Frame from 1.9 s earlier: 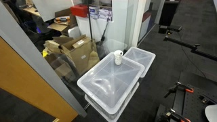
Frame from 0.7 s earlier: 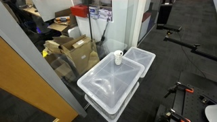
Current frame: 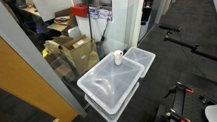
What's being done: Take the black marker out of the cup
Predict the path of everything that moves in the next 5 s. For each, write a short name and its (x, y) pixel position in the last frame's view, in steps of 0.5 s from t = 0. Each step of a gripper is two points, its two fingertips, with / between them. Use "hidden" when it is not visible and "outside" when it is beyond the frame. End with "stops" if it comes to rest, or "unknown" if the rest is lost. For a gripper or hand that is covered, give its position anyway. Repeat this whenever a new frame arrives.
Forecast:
gripper: (144, 11)/(142, 24) (139, 12)/(138, 24) (134, 14)/(134, 25) (130, 21)/(130, 30) (130, 25)/(129, 34) (130, 26)/(129, 35) (129, 29)/(127, 38) (126, 33)/(125, 41) (126, 36)/(125, 43) (126, 40)/(124, 46) (123, 43)/(122, 49)

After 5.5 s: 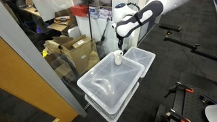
gripper: (122, 44)/(121, 49) (121, 47)/(120, 51) (120, 49)/(119, 52) (120, 50)/(119, 53) (120, 51)/(119, 54) (120, 52)/(119, 55) (120, 53)/(120, 56) stops

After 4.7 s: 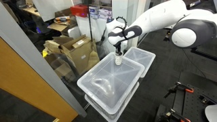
black marker: (119, 58) (120, 58) (120, 56) (119, 53) (119, 49) (121, 47) (120, 49) (117, 56) (114, 63) (113, 67) (111, 70)
gripper: (120, 53)/(120, 54) (121, 53)/(121, 54) (121, 52)/(121, 53) (119, 48)/(119, 50) (120, 45)/(120, 46) (122, 41)/(122, 42) (120, 44)/(120, 45) (118, 52)/(118, 53) (115, 58)/(116, 59) (114, 63)/(115, 64) (113, 65)/(115, 69)

